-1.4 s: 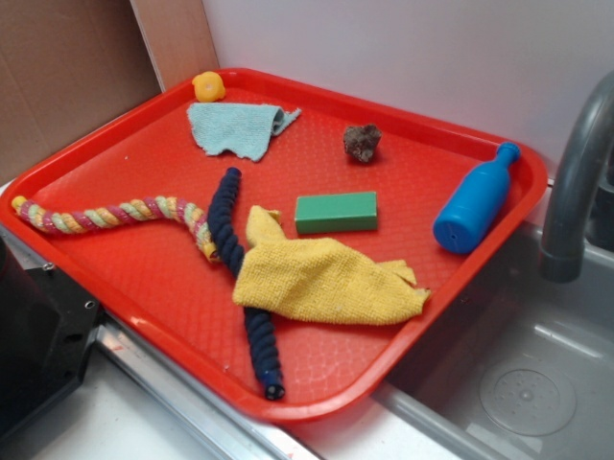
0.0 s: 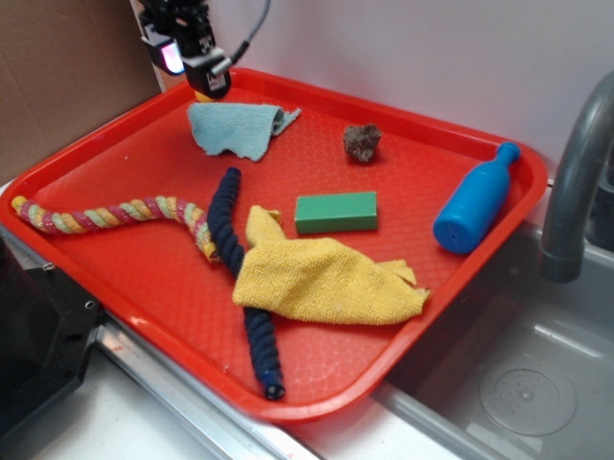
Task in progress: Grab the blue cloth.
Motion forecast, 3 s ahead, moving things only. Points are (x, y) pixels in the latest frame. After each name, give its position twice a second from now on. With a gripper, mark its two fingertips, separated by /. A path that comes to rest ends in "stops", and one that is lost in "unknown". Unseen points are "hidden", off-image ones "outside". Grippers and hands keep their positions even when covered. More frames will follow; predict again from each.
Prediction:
light blue cloth: (238, 128) (238, 129) (238, 130) (232, 132) (193, 114) (122, 58) (99, 3)
robot's right gripper: (189, 77)/(222, 94) (228, 99)/(239, 136) (232, 115)/(244, 148) (214, 130)/(224, 149) (193, 128)/(200, 137) (86, 56)/(102, 58) outside

